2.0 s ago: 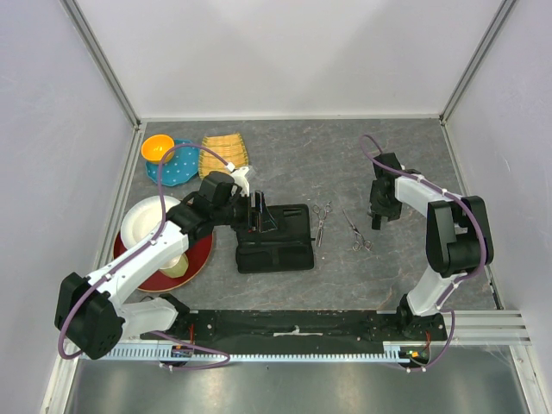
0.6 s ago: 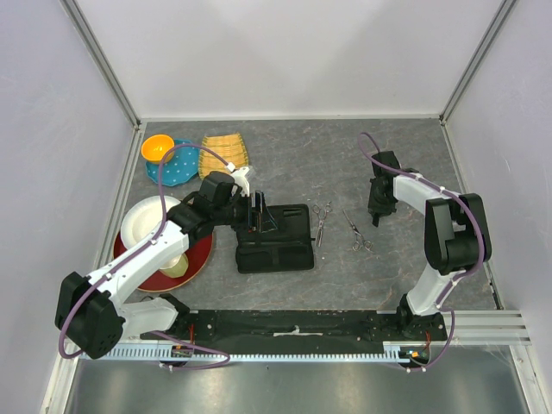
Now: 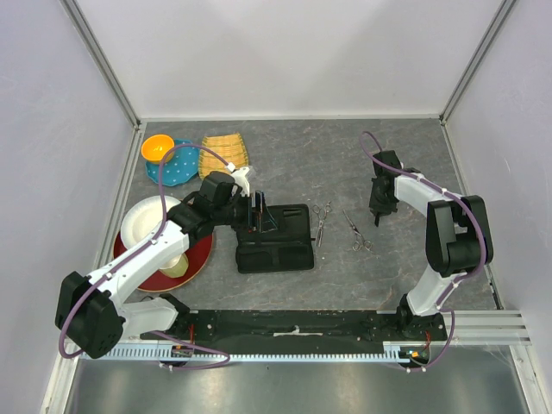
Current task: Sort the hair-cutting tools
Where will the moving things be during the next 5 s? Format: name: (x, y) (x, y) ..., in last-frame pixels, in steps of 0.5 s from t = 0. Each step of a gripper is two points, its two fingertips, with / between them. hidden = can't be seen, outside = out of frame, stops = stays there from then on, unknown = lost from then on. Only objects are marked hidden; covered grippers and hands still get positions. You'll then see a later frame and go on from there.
black comb: (376, 202) (377, 204) (339, 203) (302, 203) (296, 220) (282, 234) (276, 240) (284, 214) (291, 188) (295, 185) (294, 195)
robot's left gripper: (261, 224)/(276, 225) (261, 224)/(277, 225) (261, 225)/(277, 226) (259, 198)/(275, 210) (267, 210)/(274, 229) (277, 222)/(278, 226) (270, 233)/(270, 233) (259, 177)/(259, 177) (264, 165)/(264, 165) (263, 164)/(263, 164) (248, 162)/(260, 169)
robot's right gripper: (377, 214)/(379, 214) (381, 217)/(381, 217) (366, 196)/(366, 196) (310, 227)/(310, 227) (309, 245)/(309, 245) (304, 260)/(304, 260) (298, 267)/(304, 247) (296, 227)/(308, 211) (304, 198)/(308, 181) (311, 191)/(310, 183) (307, 186)/(307, 186)

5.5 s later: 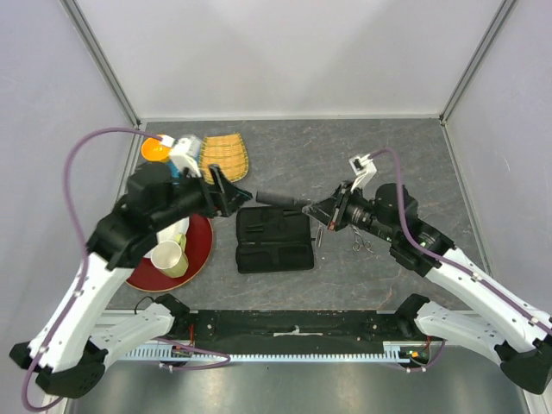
black comb: (293, 204) (303, 246) (309, 261) (302, 261) (295, 262) (287, 263) (280, 263) (276, 262) stops
robot's left gripper: (232, 192)/(252, 193) (253, 253)/(266, 250) (251, 268)/(263, 265) (252, 269)/(262, 267) (254, 270)/(259, 269) (255, 272)/(255, 272) (252, 259)/(252, 259) (252, 260)/(252, 260) (251, 263)/(251, 263) stops
robot's right gripper: (305, 207)/(305, 207) (321, 248)/(321, 248) (326, 264)/(326, 264) (321, 262)/(321, 262) (316, 262)/(316, 262) (306, 264)/(306, 264) (298, 265)/(298, 265) (290, 266)/(290, 266) (288, 266)/(288, 266) (283, 265)/(290, 266) (307, 258)/(320, 259)

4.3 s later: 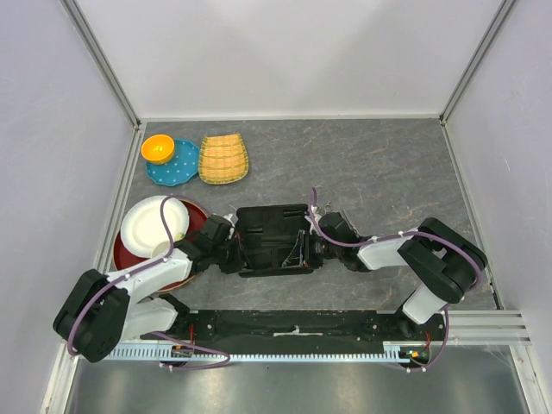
silver scissors: (357, 233) (357, 233) (357, 233) (357, 233) (357, 233) (354, 235) (338, 215) (316, 226) (306, 234) (301, 226) (301, 178)
robot's left gripper: (252, 268)/(252, 268) (254, 265)/(254, 265) (247, 245)/(250, 244) (234, 217)/(251, 214) (232, 217)/(253, 215) (238, 220)/(259, 220) (255, 226)/(274, 228) (286, 208)/(300, 209) (304, 214)/(308, 214) (303, 210)/(303, 210) (295, 146)/(295, 146)
robot's right gripper: (284, 266)/(289, 267) (292, 261)/(304, 262) (337, 235)/(354, 236) (352, 227)/(368, 225) (353, 234)/(364, 233) (355, 231)/(355, 231) (339, 213)/(339, 213) (314, 221)/(314, 221) (307, 230)/(307, 230) (300, 232)/(314, 227) (299, 197)/(317, 190)

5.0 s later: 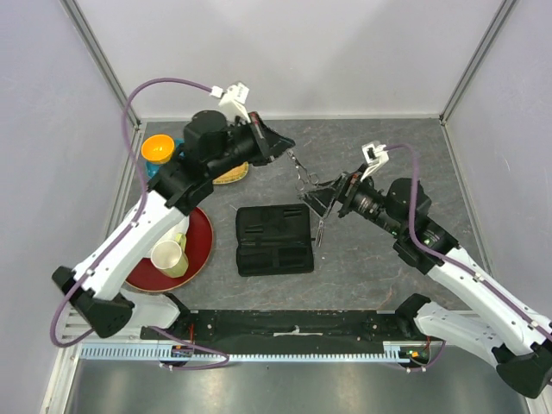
black comb: (275, 262) (275, 262) (275, 262) (275, 262) (275, 262) (275, 261) (275, 257) (274, 254) (269, 254) (263, 255) (252, 256)
open black tool case: (274, 240) (274, 240) (274, 240) (274, 240) (274, 240) (274, 239) (274, 238) (274, 237) (270, 238) (265, 239) (259, 242)
silver scissors: (301, 172) (300, 156) (304, 159) (307, 184) (311, 208) (313, 225) (311, 226) (309, 227) (306, 229) (302, 231) (294, 236)
robot's left gripper: (294, 141)/(294, 141) (280, 126)/(280, 126) (286, 131)/(286, 131) (256, 164)/(272, 158) (243, 207)/(258, 200) (251, 212)/(263, 206) (253, 216)/(264, 211) stops
robot's right gripper: (300, 193)/(317, 186) (310, 175)/(316, 162) (302, 166)/(302, 166) (302, 175)/(302, 175) (317, 221)/(317, 221) (319, 234)/(319, 234) (316, 232)/(316, 232) (315, 233)/(315, 233) (310, 231)/(310, 231) (305, 236)/(305, 236) (302, 238)/(302, 238)

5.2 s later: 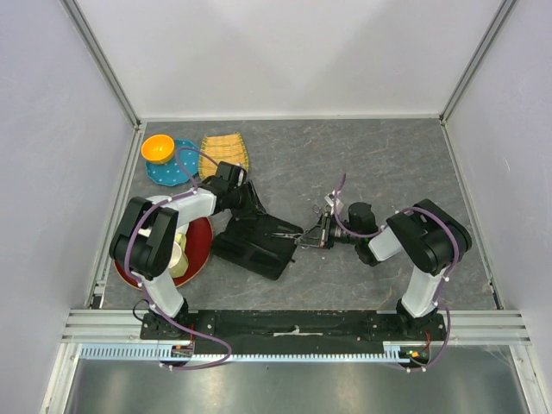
black comb: (248, 257) (243, 256) (240, 256) (240, 256) (240, 256) (240, 256) (240, 255) (246, 266) (248, 268) (252, 270) (263, 274)
open black tool case: (257, 242) (254, 243) (253, 243) (253, 243) (253, 243) (253, 243) (253, 242) (256, 249) (256, 250) (260, 252) (269, 255)
silver scissors: (291, 238) (286, 241) (284, 243) (285, 243) (288, 246) (290, 247) (291, 247) (288, 247) (288, 248) (291, 248) (298, 248)
robot's left gripper: (256, 216)/(265, 212) (257, 216)/(266, 212) (258, 216)/(266, 212) (248, 216)/(261, 211) (232, 219)/(250, 212) (225, 226)/(244, 219) (229, 229)/(246, 222) (237, 244)/(254, 238) (222, 232)/(242, 226) (219, 242)/(239, 237) (228, 248)/(246, 243)
robot's right gripper: (296, 242)/(296, 242) (292, 247)/(292, 247) (289, 250)/(289, 250) (282, 246)/(290, 250) (289, 249)/(304, 253) (296, 251)/(309, 254) (296, 250)/(309, 254) (292, 249)/(311, 250) (298, 251)/(320, 251) (301, 252)/(323, 252) (303, 251)/(324, 251)

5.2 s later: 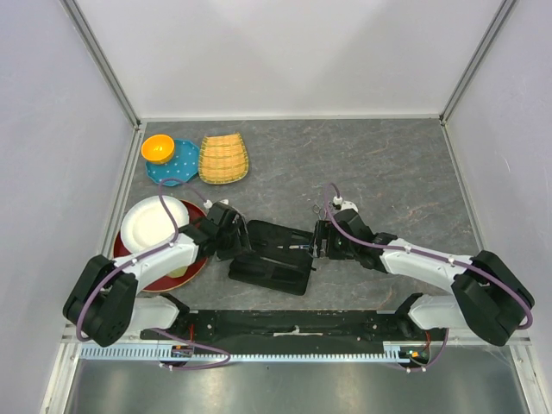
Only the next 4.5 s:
black comb: (268, 276) (276, 278) stops
silver scissors: (302, 248) (307, 248) (306, 248) (303, 249) (300, 250) (293, 249) (287, 251) stops
robot's left gripper: (237, 255)/(254, 249) (242, 262)/(258, 256) (243, 264)/(259, 258) (243, 264)/(259, 258) (243, 263)/(259, 258) (243, 264)/(259, 259) (244, 264)/(259, 259) (243, 264)/(259, 259) (235, 238)/(257, 232) (233, 231)/(256, 225)
robot's right gripper: (309, 250)/(330, 251) (326, 243)/(338, 245) (327, 248)/(333, 249) (329, 252)/(329, 252) (323, 255)/(323, 255) (315, 254)/(315, 254) (305, 259)/(305, 259) (298, 247)/(313, 251) (316, 217)/(334, 219) (324, 212)/(331, 212)

